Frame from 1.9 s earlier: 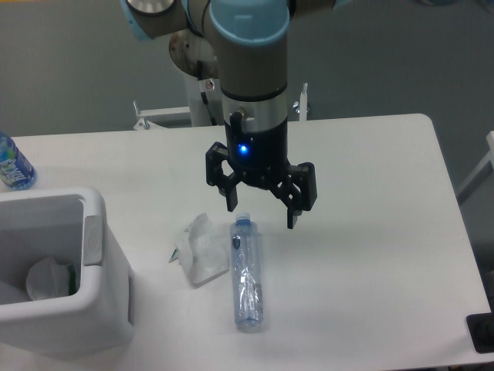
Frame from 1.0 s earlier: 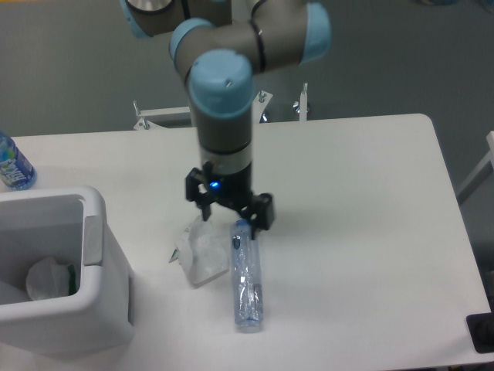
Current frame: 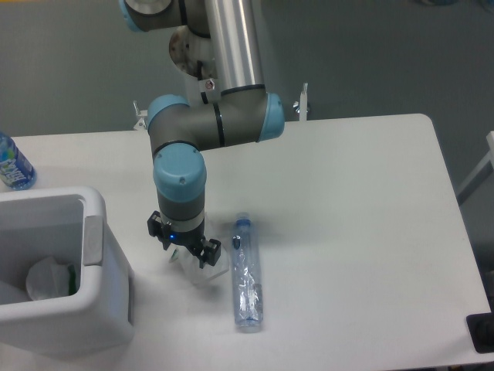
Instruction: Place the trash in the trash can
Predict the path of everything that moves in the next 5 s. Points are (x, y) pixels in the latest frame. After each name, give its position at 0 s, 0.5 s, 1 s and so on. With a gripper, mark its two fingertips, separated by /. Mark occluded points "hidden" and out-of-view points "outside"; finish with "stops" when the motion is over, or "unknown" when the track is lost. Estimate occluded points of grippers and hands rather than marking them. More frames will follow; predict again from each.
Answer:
crumpled white wrapper: (201, 250) (202, 250) (210, 249) (214, 247) (208, 244) (75, 239) (53, 275) (55, 282) stops
black two-finger gripper: (166, 249)/(201, 267) (184, 263)/(189, 265) (186, 256)/(191, 258) (190, 245)/(194, 247) (193, 230)/(199, 231) (52, 224)/(59, 226) (10, 228)/(37, 245) (41, 237)/(119, 250) (175, 292)/(241, 300) (229, 312)/(283, 318) (228, 307)/(277, 313)

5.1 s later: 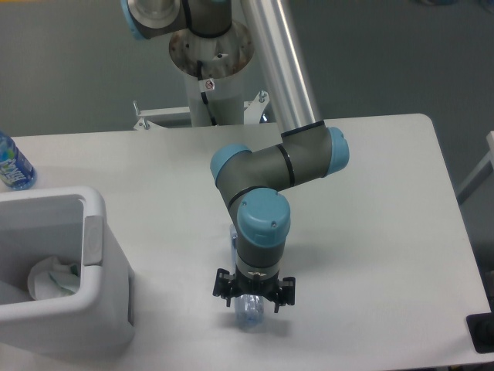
clear plastic bottle: (247, 274) (247, 274) (247, 274) (247, 274) (245, 274) (243, 291) (157, 272) (72, 253) (47, 261) (42, 277) (42, 291)
black two-finger gripper: (228, 306)/(276, 312) (225, 309)/(272, 314) (225, 310)/(269, 314) (228, 310)/(266, 313) (235, 313)/(262, 315) (234, 325)/(267, 328) (135, 301)/(175, 311) (35, 277)/(84, 294) (6, 272)/(37, 288) (23, 274)/(63, 288) (112, 263)/(195, 274)

